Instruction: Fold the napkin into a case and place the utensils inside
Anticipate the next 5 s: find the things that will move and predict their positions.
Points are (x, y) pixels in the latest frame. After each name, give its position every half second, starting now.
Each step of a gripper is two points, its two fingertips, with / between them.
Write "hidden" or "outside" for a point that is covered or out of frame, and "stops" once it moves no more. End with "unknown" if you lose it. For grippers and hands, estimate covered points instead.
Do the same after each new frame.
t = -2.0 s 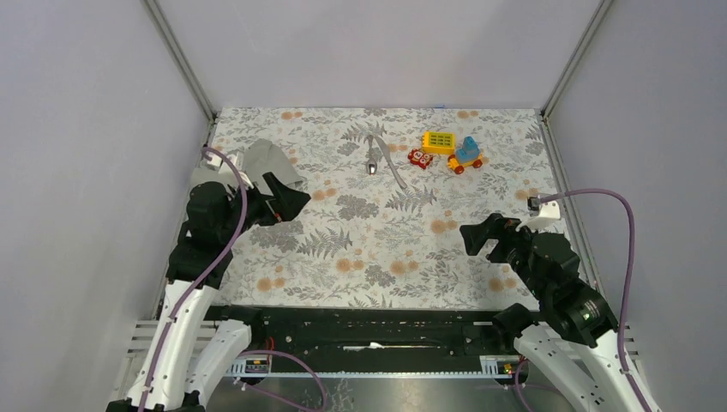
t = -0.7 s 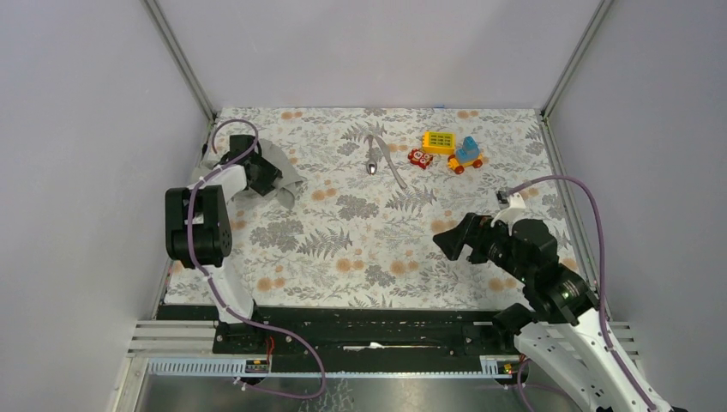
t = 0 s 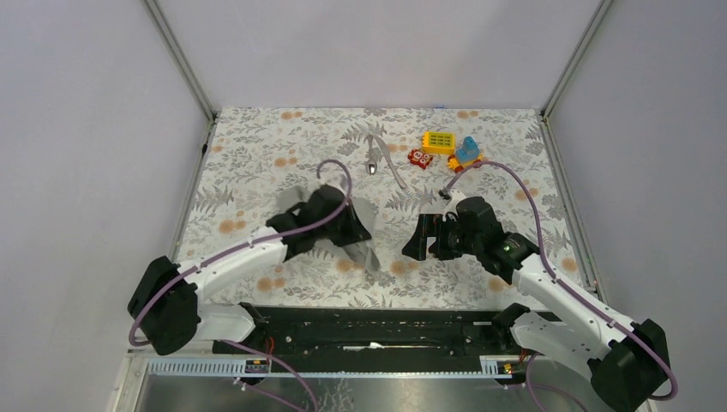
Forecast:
grey cloth napkin: (332, 225) (388, 247) (376, 240) (370, 236) (366, 237) (380, 241) (384, 241) (399, 247) (403, 250) (406, 257) (404, 249)
robot's left gripper: (368, 235)/(368, 235) (359, 244)/(387, 245) (316, 256)/(346, 252) (298, 252)/(326, 243) (318, 255)/(347, 249) (362, 259)/(386, 258) (361, 268)/(380, 266) (343, 260)/(365, 257) (356, 265)/(381, 260) (390, 254)/(404, 251) (386, 251)/(404, 247)
robot's right gripper: (403, 251)/(428, 249) (402, 260)/(428, 257) (379, 289)/(401, 276) (391, 289)/(405, 282) (400, 271)/(400, 271) (403, 257)/(403, 257) (417, 263)/(417, 263) (418, 256)/(422, 256) (422, 259)/(422, 259) (433, 241)/(433, 241) (434, 232)/(434, 232)

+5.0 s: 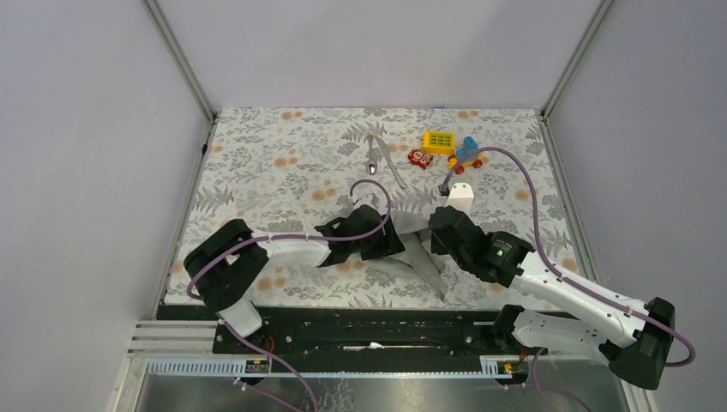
grey cloth napkin: (403, 248) (364, 205) (324, 162) (335, 203) (347, 246) (352, 264) (352, 264) (354, 257) (336, 209) (314, 154) (349, 196)
robot's left gripper: (386, 251)/(403, 247) (366, 201)/(369, 200) (300, 101)/(300, 101) (214, 121)/(214, 121) (334, 153)/(334, 153) (323, 195)/(342, 194) (324, 216)/(337, 215) (331, 212)/(331, 212) (278, 107)/(278, 107) (171, 80)/(171, 80) (225, 107)/(225, 107)
robot's right gripper: (434, 232)/(434, 232) (428, 210)/(428, 210) (391, 153)/(391, 153) (350, 169)/(350, 169) (409, 183)/(409, 183) (444, 219)/(444, 219) (442, 218)/(442, 218) (437, 215)/(437, 215) (438, 136)/(438, 136) (473, 87)/(473, 87) (388, 45)/(388, 45)

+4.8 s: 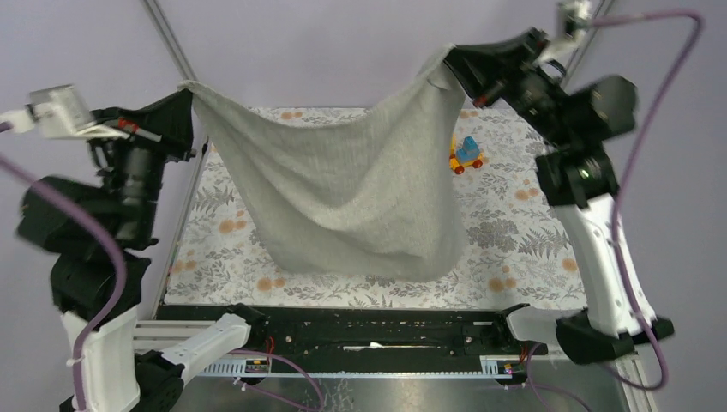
grey cloth napkin: (352, 184) (339, 217) (316, 229) (316, 228) (316, 228) (317, 228) (320, 224) (321, 216) stops
metal spoon: hidden hidden hidden (371, 156) (374, 158) (391, 167) hidden hidden hidden hidden hidden
metal knife: hidden hidden (390, 162) (390, 162) (390, 162) hidden (403, 159) (404, 159) (404, 158) (404, 158) hidden
robot's left gripper: (192, 86)/(192, 86) (216, 205)/(216, 205) (200, 210)/(202, 207) (221, 186)/(243, 163) (296, 180)/(314, 162) (311, 173)/(323, 152) (321, 163)/(328, 142) (325, 147)/(331, 127) (285, 158)/(297, 138) (245, 204)/(257, 181) (234, 209)/(246, 185)
robot's right gripper: (438, 47)/(438, 47) (322, 118)/(322, 118) (313, 146)/(335, 141) (329, 142)/(353, 137) (339, 161)/(364, 158) (374, 164)/(399, 162) (365, 188)/(392, 185) (386, 210)/(414, 210) (402, 200)/(430, 202) (401, 203)/(429, 204) (381, 175)/(407, 177)

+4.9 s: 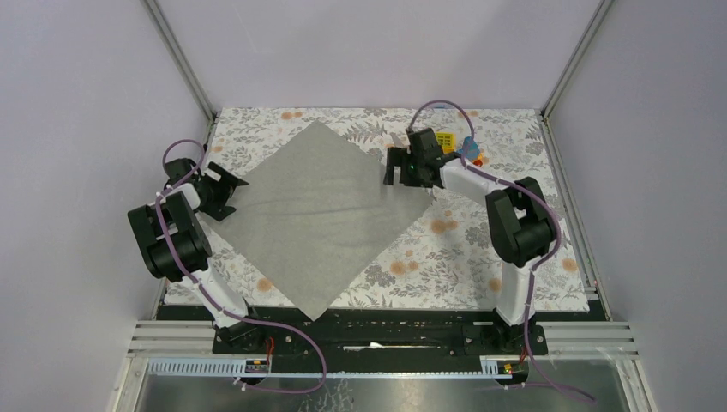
metal spoon: hidden (401, 166) (414, 174) (423, 172) hidden hidden hidden hidden (426, 172) (426, 172) hidden
robot's left gripper: (234, 209)/(246, 184) (239, 208)/(255, 186) (251, 199)/(269, 178) (292, 213)/(313, 198) (321, 235)/(342, 221) (339, 240)/(359, 225) (351, 216)/(370, 202) (318, 162)/(334, 144) (317, 161)/(330, 144) (282, 163)/(291, 143) (280, 167)/(290, 145)
robot's right gripper: (385, 182)/(412, 183) (371, 165)/(396, 166) (388, 173)/(415, 172) (398, 180)/(425, 178) (393, 208)/(420, 210) (389, 192)/(416, 195) (387, 184)/(415, 183) (350, 222)/(377, 219) (329, 269)/(353, 260) (334, 269)/(359, 261) (351, 252)/(378, 244)

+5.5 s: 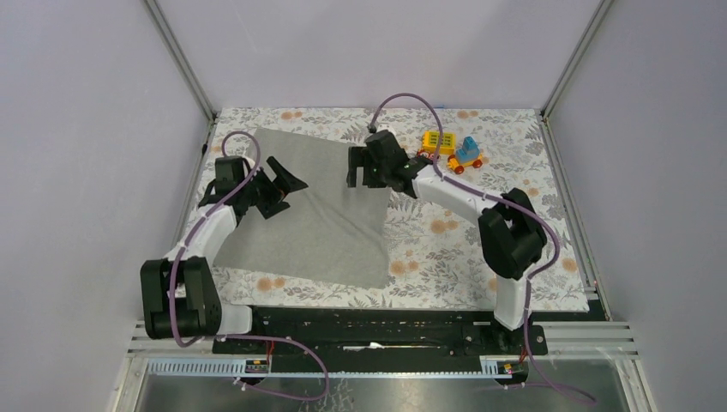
grey cloth napkin: (310, 209) (313, 209) (317, 207) (320, 205) (320, 205) (318, 205) (317, 206) (318, 207) (318, 207) (322, 210) (325, 213)
robot's left gripper: (289, 203)/(306, 185) (296, 234)/(316, 217) (286, 251)/(307, 231) (294, 257)/(315, 238) (302, 237)/(324, 221) (267, 222)/(290, 202) (243, 232)/(265, 207) (219, 260)/(232, 229) (226, 255)/(242, 226) (260, 230)/(282, 208) (259, 225)/(281, 203)
robot's right gripper: (348, 180)/(377, 179) (356, 178)/(383, 174) (366, 168)/(392, 166) (367, 166)/(392, 162) (355, 188)/(379, 189) (366, 238)/(378, 238) (377, 245)/(392, 246) (373, 251)/(395, 245) (378, 266)/(391, 261) (390, 274)/(403, 272) (380, 263)/(403, 253)

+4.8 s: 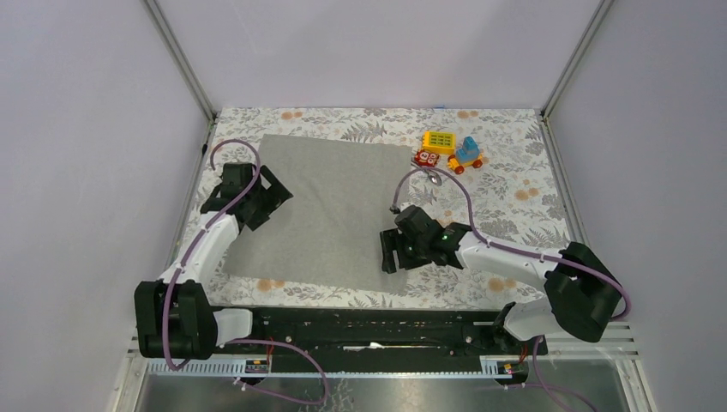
robot's left gripper: (268, 216)/(290, 195) (238, 250)/(255, 222) (235, 256)/(248, 226) (233, 254)/(249, 224) (238, 251)/(255, 223) stops
robot's right gripper: (383, 268)/(406, 262) (386, 277)/(408, 265) (398, 282)/(419, 291) (402, 284)/(418, 294) (397, 280)/(410, 290) (396, 284)/(408, 293) (397, 285)/(402, 290) (393, 281)/(402, 290) (398, 284)/(411, 296) (402, 290)/(406, 293) (403, 288)/(403, 288)

